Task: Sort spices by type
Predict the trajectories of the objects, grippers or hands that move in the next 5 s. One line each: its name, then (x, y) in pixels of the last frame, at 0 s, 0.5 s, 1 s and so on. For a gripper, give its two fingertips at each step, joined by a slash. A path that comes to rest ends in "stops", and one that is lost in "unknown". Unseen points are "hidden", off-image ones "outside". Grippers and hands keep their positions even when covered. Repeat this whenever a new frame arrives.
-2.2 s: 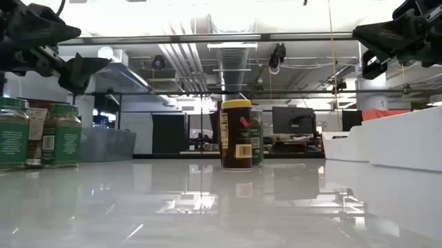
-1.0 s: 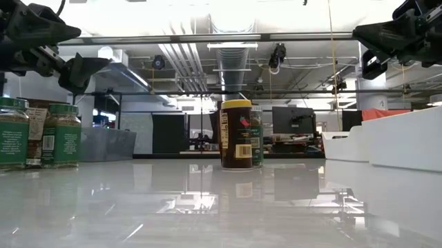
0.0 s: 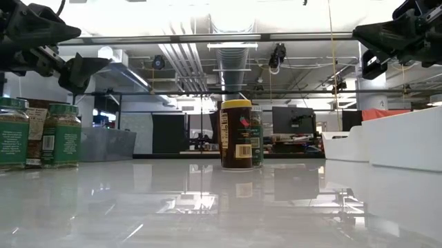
robot's left gripper: (106, 62)/(79, 36) (110, 66)/(89, 42) (113, 52)/(109, 20) (104, 44)/(108, 27) (51, 68)/(61, 58) (26, 85)/(35, 83) (26, 102)/(29, 101) (29, 112)/(31, 111) (26, 112)/(26, 112) (33, 86)/(33, 86) (43, 77)/(43, 77)

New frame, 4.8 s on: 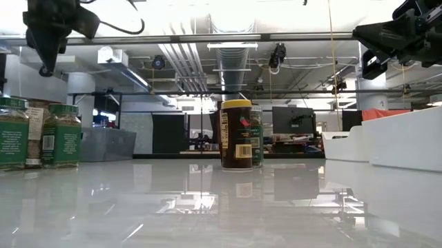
robot's left gripper: (49, 69)/(49, 69) (30, 92)/(31, 89) (24, 109)/(28, 107) (29, 114)/(34, 113) (24, 112)/(32, 111) (20, 112)/(29, 111) (25, 118)/(37, 117) (28, 123)/(39, 123) (32, 127)/(35, 127) (35, 120)/(35, 120) (47, 103)/(47, 103)

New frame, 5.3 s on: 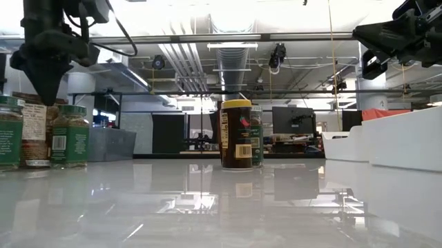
brown spice pouch with white label: (40, 130) (40, 130) (48, 131) (57, 131) (73, 130) (91, 130) (112, 133) (146, 134) (160, 134) stops
green-lidded spice jar with barcode: (70, 137) (70, 137) (74, 137) (79, 136) stops
robot's left gripper: (49, 105)/(49, 105) (52, 111)/(55, 111) (66, 112)/(66, 112) (73, 105)/(73, 105) (87, 110)/(87, 110) (105, 116)/(105, 116) (124, 114)/(124, 114) (157, 110)/(157, 110) (179, 102)/(180, 102) (146, 73)/(152, 65) (129, 103)/(133, 95)
robot's right gripper: (352, 41)/(352, 41) (352, 41)/(352, 41) (352, 41)/(352, 41) (352, 41)/(352, 41) (352, 41)/(352, 41) (352, 41)/(352, 41) (343, 50)/(342, 51) stops

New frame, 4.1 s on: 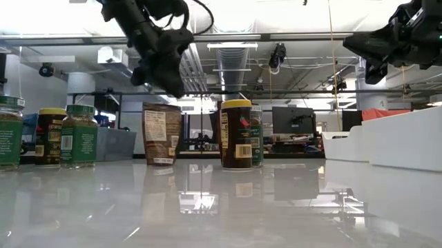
brown spice pouch with white label: (162, 134) (162, 134) (162, 134) (162, 134) (162, 134) (164, 135) (171, 123) (157, 88) (119, 78) (110, 100) (114, 116)
robot's left gripper: (180, 96)/(183, 94) (140, 75)/(146, 66) (131, 108)/(135, 100) (146, 124)/(150, 120) (153, 139)/(156, 138) (161, 150)/(165, 150) (172, 150)/(174, 150) (163, 94)/(164, 93) (104, 88)/(106, 88) (115, 110)/(118, 111) (118, 132)/(120, 132)
robot's right gripper: (342, 51)/(342, 51) (342, 50)/(342, 51) (342, 48)/(342, 49) (343, 37)/(343, 38) (343, 36)/(343, 37) (343, 36)/(343, 37) (343, 36)/(343, 37) (343, 33)/(343, 33) (334, 11)/(334, 12) outside outside

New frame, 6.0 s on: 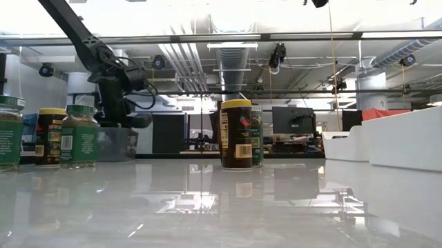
robot's left gripper: (122, 145)/(125, 145) (120, 145)/(123, 145) (119, 145)/(127, 145) (120, 141)/(131, 141) (119, 135)/(130, 134) (122, 131)/(133, 130) (127, 129)/(137, 127) (120, 120)/(130, 119) (159, 60)/(161, 52) (184, 63)/(185, 57) (204, 106)/(202, 100)

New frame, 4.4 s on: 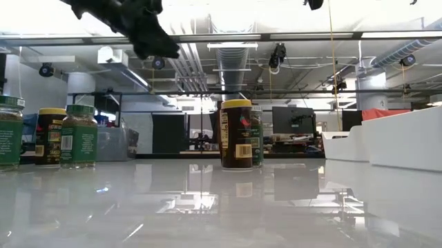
reddish-brown spice pouch: (233, 134) (233, 134) (233, 134) (233, 134) (234, 133) (233, 125) (181, 103) (121, 85) (115, 105) (110, 121) (110, 127)
robot's left gripper: (180, 56)/(180, 50) (201, 96)/(200, 91) (221, 123)/(221, 120) (239, 127)/(240, 123) (240, 136)/(240, 135) (236, 140)/(237, 140) (201, 93)/(201, 93) (119, 93)/(120, 93) (107, 119)/(108, 119) (109, 128)/(110, 128) (108, 132)/(109, 132)

